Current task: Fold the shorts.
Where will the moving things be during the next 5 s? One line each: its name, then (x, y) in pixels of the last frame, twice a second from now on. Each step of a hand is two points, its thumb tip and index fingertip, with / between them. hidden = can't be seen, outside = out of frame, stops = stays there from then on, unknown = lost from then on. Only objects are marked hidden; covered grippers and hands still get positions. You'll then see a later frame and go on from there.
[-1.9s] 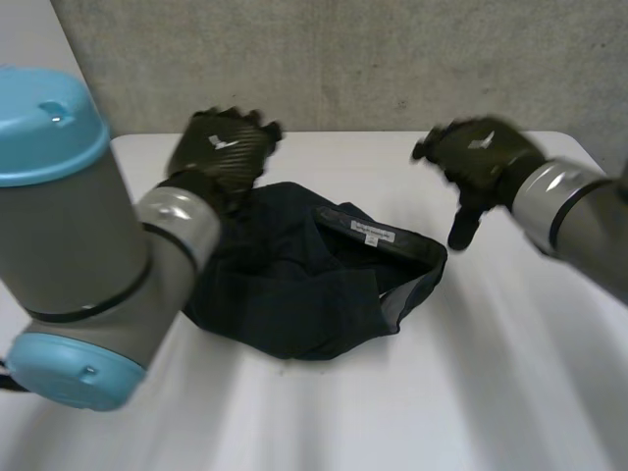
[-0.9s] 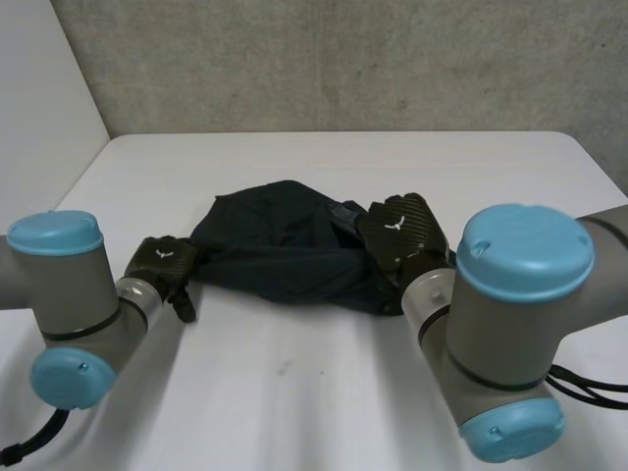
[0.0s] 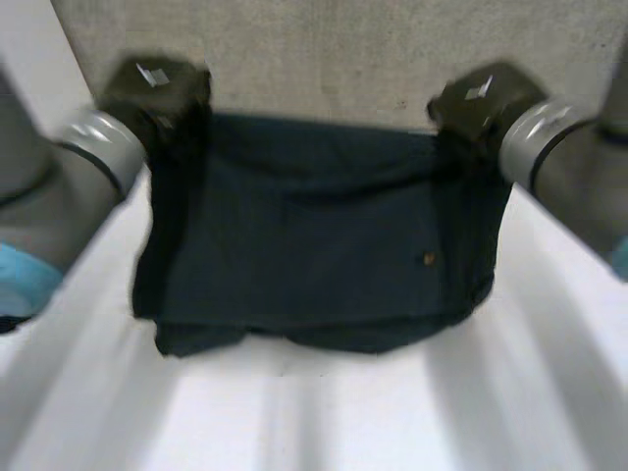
dark shorts: (322, 235) (332, 286) (334, 304) (334, 302) (335, 278) (296, 149) (286, 63) (313, 45) (324, 111) (318, 244) (314, 307)
left robot hand: (192, 147)/(207, 114) (224, 245)/(245, 198) (228, 267)/(254, 213) (235, 270)/(257, 217) (237, 236)/(257, 194) outside outside outside (203, 220)/(216, 202) (195, 328)/(219, 292) (201, 330)/(241, 266)
right robot hand: (454, 157)/(435, 123) (443, 240)/(422, 203) (439, 274)/(417, 237) (435, 279)/(414, 242) (437, 237)/(419, 201) outside outside outside (400, 229)/(397, 198) (433, 304)/(410, 267) (467, 384)/(429, 339)

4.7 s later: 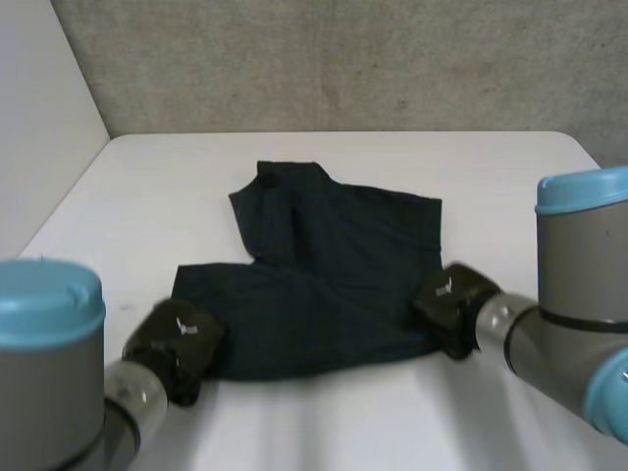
dark shorts: (317, 281) (312, 325) (311, 325) (309, 324) (306, 325) (306, 325) (306, 325) (311, 319) (324, 304) (336, 289) (345, 259)
left robot hand: (189, 399)/(222, 351) (208, 285)/(253, 209) (270, 247)/(295, 200) (243, 258)/(259, 221) (211, 275)/(229, 237) (204, 267)/(227, 214) (195, 274)/(215, 235) (190, 278)/(206, 238) (206, 292)/(226, 249) (222, 306)/(246, 261) (260, 242)/(282, 194)
right robot hand: (454, 354)/(418, 312) (476, 403)/(436, 357) (474, 404)/(429, 358) (476, 408)/(428, 359) (479, 412)/(429, 361) (481, 415)/(429, 363) (480, 418)/(429, 366) (477, 404)/(428, 352) (470, 367)/(429, 315) (463, 329)/(431, 277) (449, 246)/(428, 197)

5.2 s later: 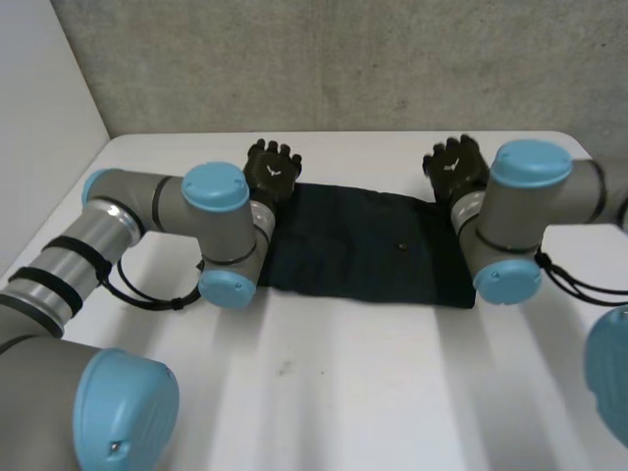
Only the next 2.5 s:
dark shorts: (348, 245) (346, 245) (362, 248) (364, 250) (347, 257) (337, 267)
left robot hand: (278, 208)/(297, 159) (232, 260)/(256, 203) (214, 245)/(240, 172) (211, 232)/(235, 146) (251, 222)/(273, 131) (295, 214)/(316, 127)
right robot hand: (444, 208)/(427, 161) (452, 312)/(433, 246) (489, 284)/(467, 235) (431, 265)/(409, 225) (343, 250)/(319, 191) (390, 230)/(362, 146)

